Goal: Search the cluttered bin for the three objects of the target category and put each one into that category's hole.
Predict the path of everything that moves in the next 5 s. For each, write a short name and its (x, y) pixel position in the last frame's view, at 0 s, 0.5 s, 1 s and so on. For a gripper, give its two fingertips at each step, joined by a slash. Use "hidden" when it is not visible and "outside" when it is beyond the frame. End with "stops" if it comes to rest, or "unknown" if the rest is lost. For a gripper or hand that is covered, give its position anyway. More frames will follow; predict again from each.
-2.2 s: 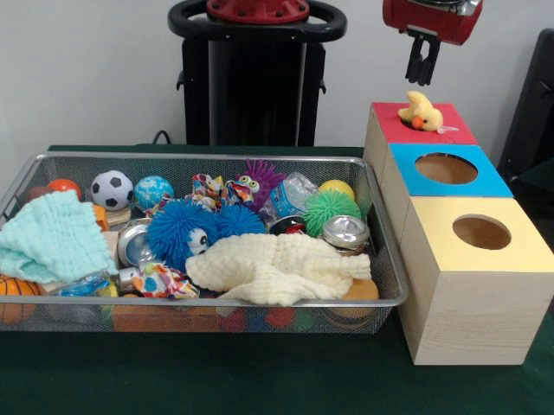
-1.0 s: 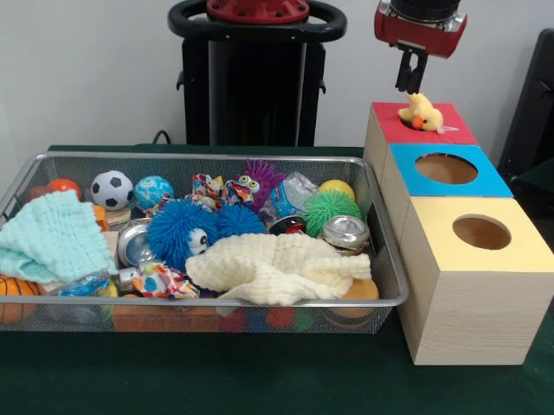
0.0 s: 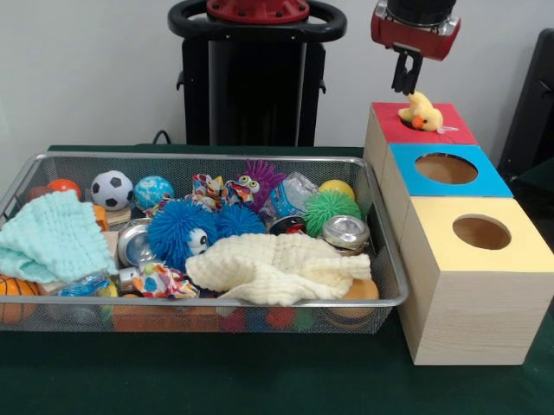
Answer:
gripper: (398, 88)/(398, 88) (411, 118)/(411, 118) (408, 126)/(408, 126) (407, 126)/(407, 126) (408, 126)/(408, 126) (417, 104)/(417, 104) (420, 84)/(420, 84) (420, 86)/(420, 86) (432, 69)/(432, 69) (410, 76)/(410, 76) (404, 88)/(404, 88)

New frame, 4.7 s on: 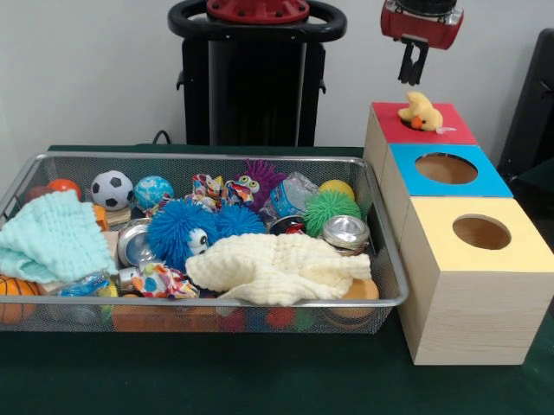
gripper: (404, 80)/(404, 80) (409, 89)/(409, 89) (416, 89)/(416, 89) (414, 91)/(414, 91) (414, 91)/(414, 91) (412, 102)/(412, 102) (412, 103)/(412, 103) (412, 103)/(412, 103) (407, 82)/(407, 82) (402, 62)/(402, 62) (410, 79)/(410, 79)

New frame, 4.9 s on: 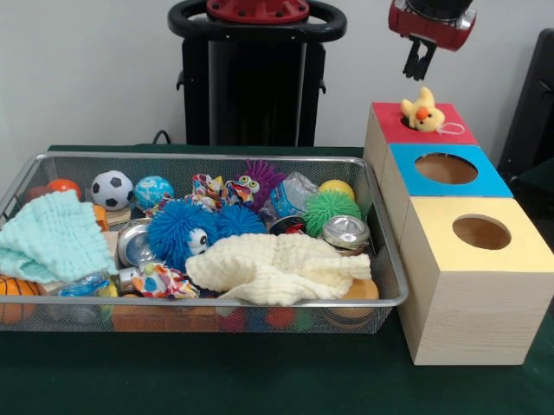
gripper: (408, 75)/(408, 75) (413, 91)/(413, 91) (417, 96)/(417, 96) (429, 117)/(429, 117) (428, 133)/(428, 133) (428, 134)/(428, 134) (431, 128)/(431, 128) (416, 120)/(416, 120) (409, 86)/(409, 86) (415, 61)/(415, 61) (417, 59)/(417, 59)

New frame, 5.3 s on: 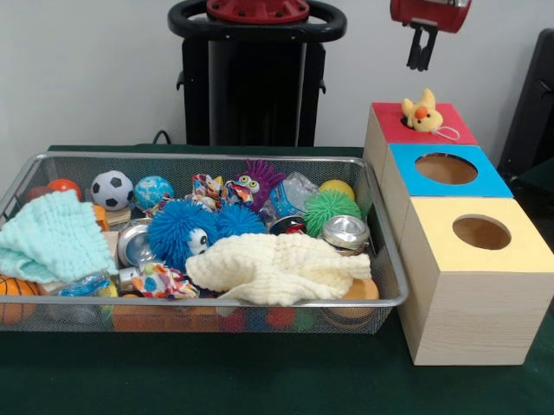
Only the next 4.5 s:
gripper: (414, 63)/(414, 63) (401, 98)/(401, 98) (400, 107)/(400, 107) (400, 106)/(400, 106) (397, 93)/(397, 93) (393, 83)/(393, 83) (407, 99)/(407, 99) (414, 97)/(414, 97) (419, 100)/(419, 100) (420, 93)/(420, 93)

